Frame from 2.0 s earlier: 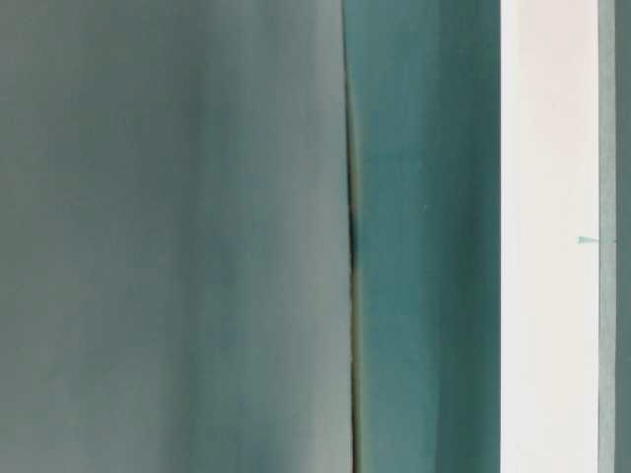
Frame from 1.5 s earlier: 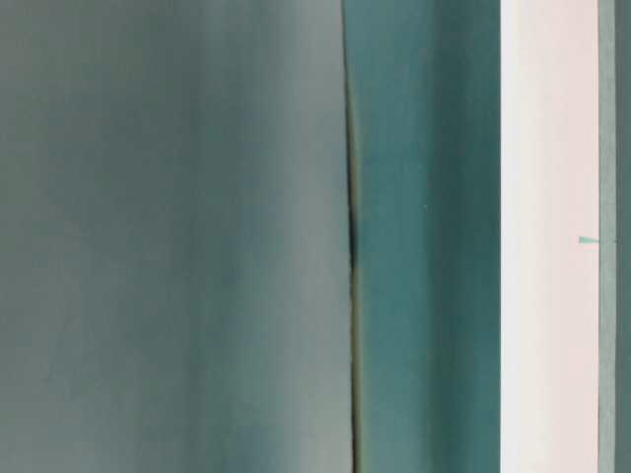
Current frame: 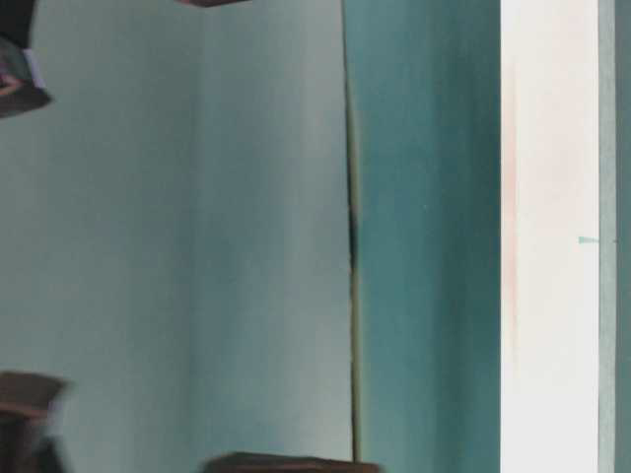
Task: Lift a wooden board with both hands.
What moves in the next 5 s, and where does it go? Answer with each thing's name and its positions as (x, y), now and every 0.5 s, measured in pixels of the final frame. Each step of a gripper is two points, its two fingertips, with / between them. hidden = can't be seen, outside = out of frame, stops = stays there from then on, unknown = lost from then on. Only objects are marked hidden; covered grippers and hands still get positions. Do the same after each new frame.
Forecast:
white wooden board: (549, 239) (549, 239) (549, 239) (544, 240) (537, 241) (529, 241) (385, 242) (241, 243) (97, 228) (10, 216) hidden

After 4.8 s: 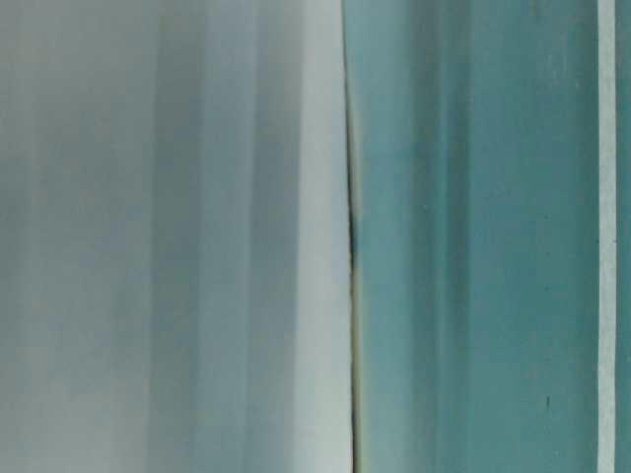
white wooden board: hidden hidden hidden hidden (155, 202) (293, 215) (386, 237) (462, 252) (514, 248) (538, 244) (548, 243)
left gripper: outside outside outside outside (180, 471)/(180, 465) (296, 471)/(296, 465) outside outside outside outside outside

